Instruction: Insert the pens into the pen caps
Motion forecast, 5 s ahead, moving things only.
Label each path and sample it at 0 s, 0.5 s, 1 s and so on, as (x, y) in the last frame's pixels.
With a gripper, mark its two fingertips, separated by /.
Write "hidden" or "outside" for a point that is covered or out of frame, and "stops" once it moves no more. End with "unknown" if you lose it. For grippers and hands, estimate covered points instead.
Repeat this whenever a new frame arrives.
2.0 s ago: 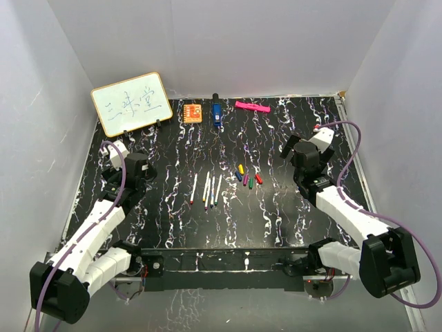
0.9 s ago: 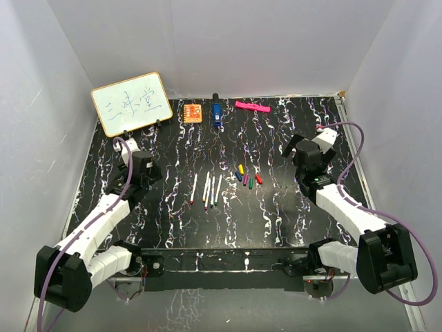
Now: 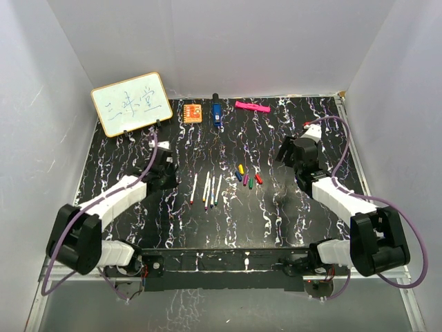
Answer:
white pen with red end: (193, 189) (193, 189) (193, 189) (193, 189) (193, 189) (193, 189) (194, 189) (194, 189) (193, 191) (193, 191) (200, 182)
robot's left gripper: (175, 183)/(176, 183) (187, 179)/(193, 179) (190, 185)/(196, 185) (191, 191)/(197, 192) (193, 189)/(196, 190) (193, 189)/(197, 190) (195, 191)/(197, 192) (195, 193)/(196, 193) (193, 194)/(194, 195) (194, 190)/(195, 191) (200, 184)/(201, 184)
robot's right gripper: (281, 150)/(294, 153) (277, 150)/(292, 155) (277, 150)/(293, 155) (277, 150)/(293, 155) (278, 151)/(293, 156) (278, 151)/(294, 156) (279, 150)/(295, 156) (278, 153)/(294, 159) (261, 166)/(275, 168) (258, 173)/(270, 173) (256, 177)/(266, 177)

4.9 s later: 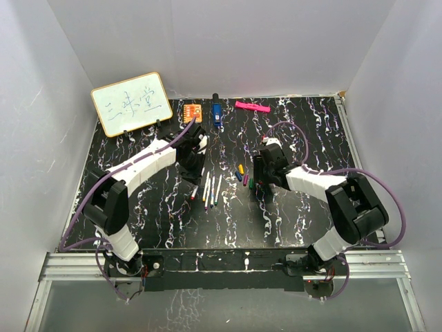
white pen with red end: (198, 183) (204, 179) (207, 176) (209, 178) (222, 180) (236, 185) (236, 182) stops
red pen cap: (258, 178) hidden hidden hidden (242, 149) stops
robot's left gripper: (199, 184)/(200, 185) (206, 180)/(207, 180) (209, 177)/(209, 177) (210, 182)/(210, 182) (222, 179)/(223, 179) (236, 186)/(237, 186) (238, 181)/(239, 182) stops
robot's right gripper: (256, 177)/(266, 177) (256, 178)/(266, 177) (260, 178)/(261, 178) (261, 174)/(261, 174) (247, 144)/(247, 144) (245, 149)/(245, 149) stops

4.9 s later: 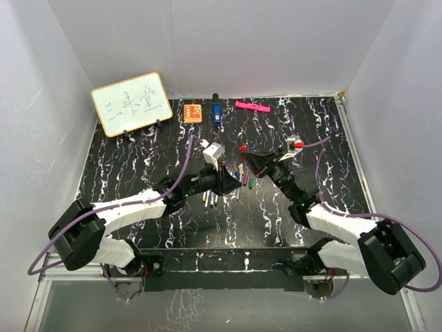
white pen with red end: (240, 182) (240, 182) (240, 182) (240, 181) (240, 177) (241, 173) (238, 171) (235, 170) (231, 170) (228, 169) (225, 163)
red pen cap: (243, 151) (243, 151) (243, 154) (241, 157) (240, 157) (240, 154) (237, 153) (234, 152) (230, 151) (227, 151) (224, 144)
robot's left gripper: (241, 183)/(241, 183) (241, 183)/(241, 183) (240, 183)/(241, 183) (240, 182)/(240, 182) (240, 178)/(240, 178) (241, 172)/(242, 172) (238, 170)/(239, 170) (236, 169)/(236, 170) (232, 167)/(233, 168) (227, 167)/(228, 167) (225, 163)/(226, 163)
robot's right gripper: (243, 151)/(244, 151) (243, 151)/(244, 151) (244, 155)/(244, 155) (243, 156)/(243, 156) (240, 158)/(240, 158) (240, 154)/(240, 154) (237, 153)/(237, 153) (234, 153)/(234, 153) (232, 153)/(232, 153) (227, 153)/(227, 153) (224, 152)/(225, 151)

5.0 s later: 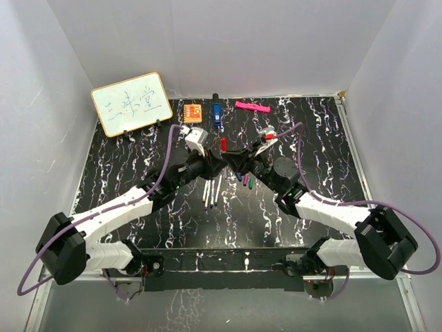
white pen with red end: (224, 163) (226, 168) (227, 173) (229, 173) (229, 170) (227, 166) (224, 167) (206, 166) (183, 162) (181, 161) (180, 160)
red pen cap: (224, 144) (225, 150) (227, 155) hidden hidden hidden hidden (205, 148) (182, 145) (181, 147) hidden
robot's left gripper: (225, 162)/(226, 162) (224, 168)/(225, 168) (229, 172)/(230, 172) (230, 172)/(231, 172) (229, 169)/(230, 169) (227, 166)/(227, 166) (226, 164)/(226, 164) (206, 172)/(207, 172) (184, 161)/(184, 161) (182, 160)/(183, 160) (178, 159)/(185, 158)
robot's right gripper: (223, 152)/(225, 151) (228, 132)/(243, 126) (221, 144)/(229, 141) (222, 148)/(224, 147) (221, 147)/(222, 147) (221, 145)/(222, 144) (212, 139)/(229, 132) (228, 117)/(251, 115) (258, 125)/(280, 130) (259, 135)/(280, 140) (259, 141)/(281, 145)

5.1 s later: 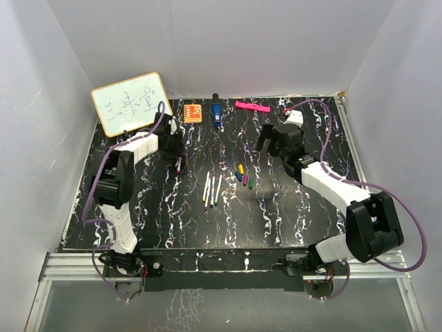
white pen with yellow end: (206, 187) (206, 187) (206, 187) (206, 187) (206, 187) (204, 186) (201, 185) (199, 185) stops
robot's left gripper: (177, 159)/(185, 158) (178, 156)/(187, 154) (195, 175)/(204, 176) (197, 186)/(207, 187) (197, 186)/(207, 187) (196, 186)/(205, 188) (195, 187)/(201, 188) (196, 187)/(200, 188) (196, 187)/(201, 189) (196, 187)/(199, 188) (196, 188)/(196, 188)
robot's right gripper: (259, 140)/(281, 144) (263, 134)/(284, 139) (268, 137)/(277, 139) (271, 139)/(275, 140) (269, 140)/(273, 142) (268, 142)/(272, 143) stops

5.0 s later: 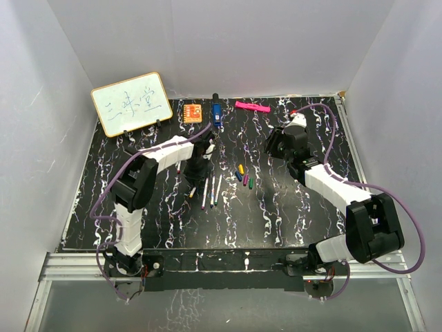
white pen with yellow end: (197, 183) (196, 182) (195, 170) (197, 169) (199, 166) (202, 165) (204, 166) (207, 163) (223, 168) (240, 174) (244, 166)
yellow pen cap: (241, 169) (241, 169) (241, 169) (241, 169) (241, 169) (241, 169) hidden hidden (247, 137) stops
robot's left gripper: (196, 188)/(196, 188) (195, 185)/(195, 185) (196, 173)/(196, 173) (197, 175)/(197, 175) (201, 167)/(201, 167) (203, 169)/(204, 169) (204, 170)/(204, 170) (208, 167)/(209, 167) (224, 172)/(224, 172) (240, 178)/(241, 178) (245, 172)/(245, 172)
robot's right gripper: (264, 143)/(270, 144) (260, 154)/(265, 154) (247, 159)/(251, 159) (240, 163)/(244, 163) (239, 166)/(244, 165) (241, 167)/(244, 167) (243, 167)/(243, 167) (239, 149)/(239, 149) (248, 134)/(248, 134) stops

